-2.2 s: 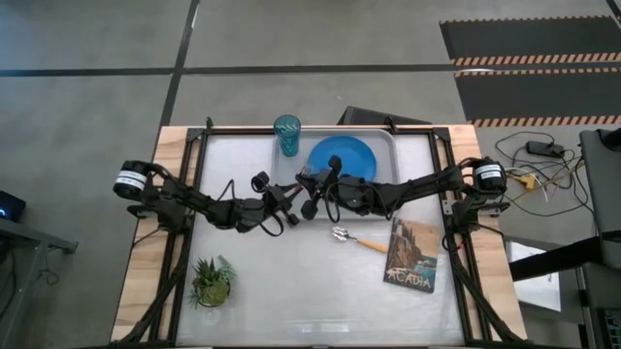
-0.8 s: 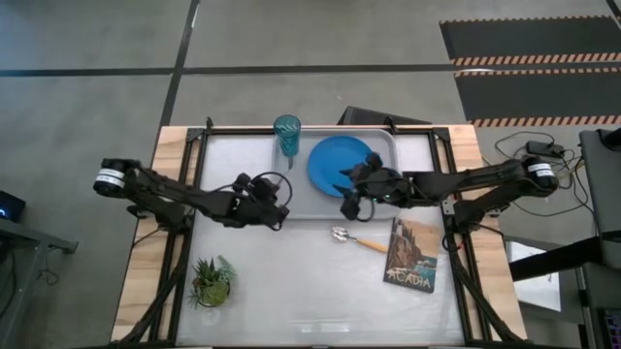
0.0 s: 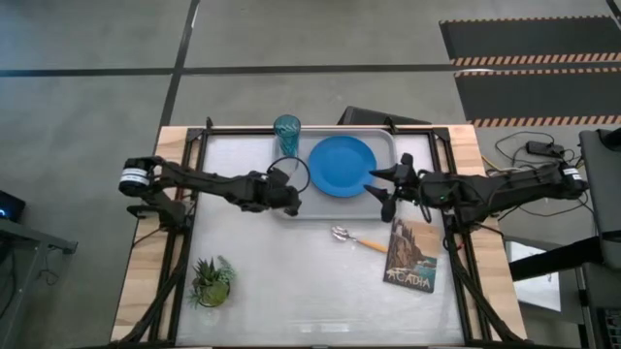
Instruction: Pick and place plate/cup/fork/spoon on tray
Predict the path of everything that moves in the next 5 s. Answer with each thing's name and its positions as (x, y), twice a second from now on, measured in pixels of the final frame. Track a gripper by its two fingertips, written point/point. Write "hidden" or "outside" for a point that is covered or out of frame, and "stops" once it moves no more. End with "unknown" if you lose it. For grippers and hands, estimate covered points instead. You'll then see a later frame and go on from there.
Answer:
robot's left gripper: (283, 189)/(283, 189) (282, 190)/(286, 193) (291, 192)/(295, 195) (300, 201)/(301, 207) (286, 195)/(287, 201) (274, 193)/(275, 200) (269, 195)/(270, 202) (269, 195)/(270, 202) (269, 196)/(270, 203) (260, 189)/(261, 197) (250, 186)/(251, 193)
robot's right gripper: (365, 184)/(370, 172) (369, 183)/(373, 170) (369, 183)/(373, 171) (354, 193)/(359, 183) (324, 200)/(330, 193) (301, 202)/(309, 196) (293, 199)/(303, 193) (289, 202)/(299, 195) (293, 200)/(303, 194) stops

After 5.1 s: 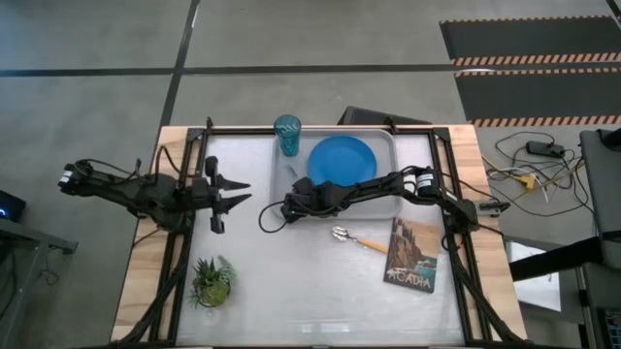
pink-handled fork: (298, 186) (292, 188) (279, 177) (282, 179) (284, 180) (286, 184) (285, 196) (284, 205) stops
robot's left gripper: (250, 186)/(251, 193) (251, 187)/(251, 194) (251, 187)/(251, 194) (252, 188)/(252, 194) (252, 193)/(252, 200) (264, 205)/(264, 212) (271, 201)/(270, 217) (283, 197)/(283, 212) (289, 203)/(289, 211) (289, 206)/(289, 208) (290, 204)/(290, 205)
robot's right gripper: (296, 199)/(299, 197) (294, 198)/(294, 198) (291, 193)/(291, 193) (288, 193)/(289, 193) (284, 189)/(284, 188) (293, 196)/(293, 195) (292, 209)/(292, 208) (291, 211)/(291, 211) (291, 212)/(291, 210) (291, 213)/(291, 208) (289, 214)/(290, 201)

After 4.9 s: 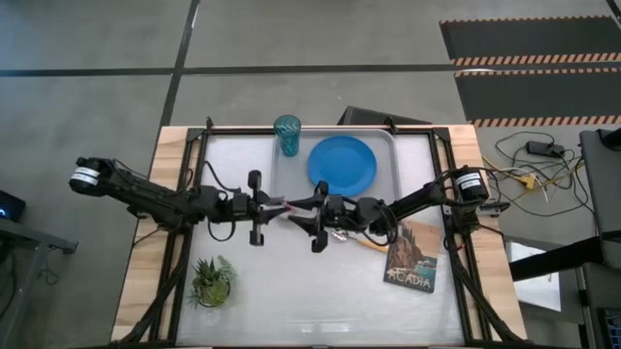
pink-handled fork: (285, 205) (285, 193) (284, 188) (283, 185) (281, 181) (282, 181) (282, 181) (282, 181) (282, 183) (282, 182) (290, 177)
robot's left gripper: (290, 205)/(290, 206) (289, 193)/(289, 195) (287, 188)/(288, 189) (286, 184)/(286, 185) (284, 179)/(284, 180) stops
robot's right gripper: (289, 213)/(290, 202) (289, 209)/(292, 195) (295, 208)/(300, 194) (302, 216)/(310, 202) (297, 222)/(305, 209) (289, 215)/(299, 203) (284, 199)/(295, 187) (284, 191)/(291, 184) (286, 188)/(288, 186) (286, 189)/(288, 186) (292, 186)/(294, 184)

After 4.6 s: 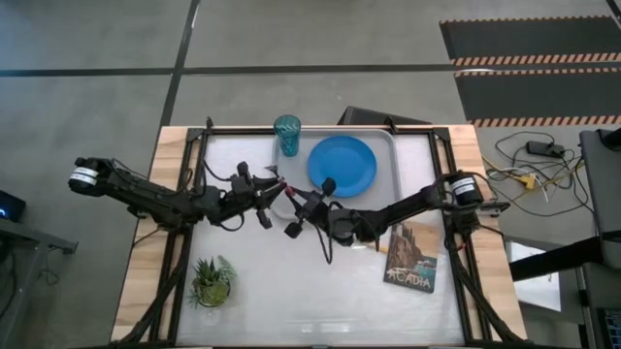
pink-handled fork: (282, 182) (292, 175) (297, 181) (294, 181) (291, 187) stops
robot's left gripper: (284, 179)/(286, 183) (280, 176)/(283, 182) (262, 172)/(264, 178) (256, 172)/(258, 178) (254, 171)/(257, 177) (255, 171)/(258, 178) (256, 172)/(258, 178) (257, 173)/(260, 180) (275, 189)/(275, 189) (297, 204)/(297, 204) (300, 196)/(300, 196)
robot's right gripper: (287, 189)/(289, 186) (294, 186)/(296, 183) (302, 198)/(303, 197) (297, 198)/(298, 198) (291, 205)/(293, 204) (289, 204)/(292, 202) (288, 199)/(291, 198) (286, 202)/(292, 197) (313, 209)/(313, 208) (326, 222)/(326, 221) (326, 222)/(326, 221)

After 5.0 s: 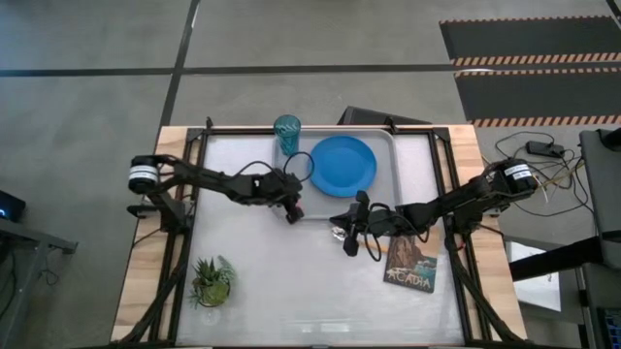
orange-handled spoon: (359, 239) (359, 239) (359, 239) (359, 239) (359, 239) (359, 239) (355, 237) (333, 225) (312, 213) (299, 190) (298, 187)
robot's left gripper: (300, 196)/(300, 196) (293, 197)/(293, 197) (282, 196)/(282, 196) (292, 198)/(292, 198) (295, 204)/(295, 204) (285, 198)/(285, 198) (277, 194)/(277, 194) (262, 175)/(262, 175) (257, 175)/(257, 175) (254, 175)/(254, 175) (249, 173)/(249, 173)
robot's right gripper: (326, 222)/(326, 221) (326, 222)/(326, 221) (326, 222)/(326, 222) (325, 227)/(325, 227) (349, 244)/(349, 244) (354, 250)/(355, 241) (352, 252)/(353, 245) (335, 249)/(336, 248) (307, 219)/(308, 218) (294, 193)/(295, 192) (291, 187)/(293, 187)

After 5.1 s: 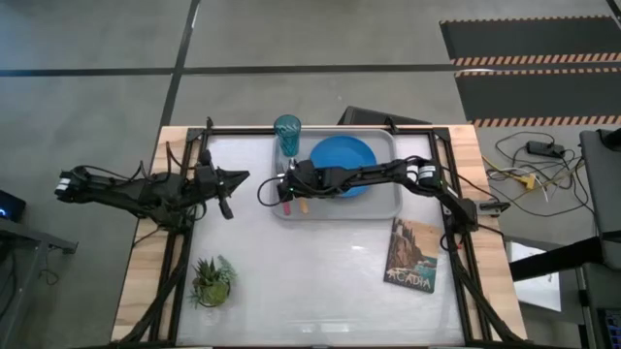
robot's left gripper: (249, 172)/(249, 172) (249, 172)/(249, 172) (250, 173)/(250, 173) (267, 185)/(267, 185) (274, 191)/(274, 191) (275, 193)/(275, 193) (283, 186)/(283, 186) (282, 188)/(282, 188) (281, 185)/(281, 185) (281, 182)/(281, 182) (283, 175)/(283, 175)
robot's right gripper: (293, 185)/(295, 185) (292, 184)/(299, 182) (297, 196)/(304, 191) (323, 221)/(325, 219) (350, 210)/(350, 210) (362, 198)/(362, 198) (369, 195)/(369, 195) stops

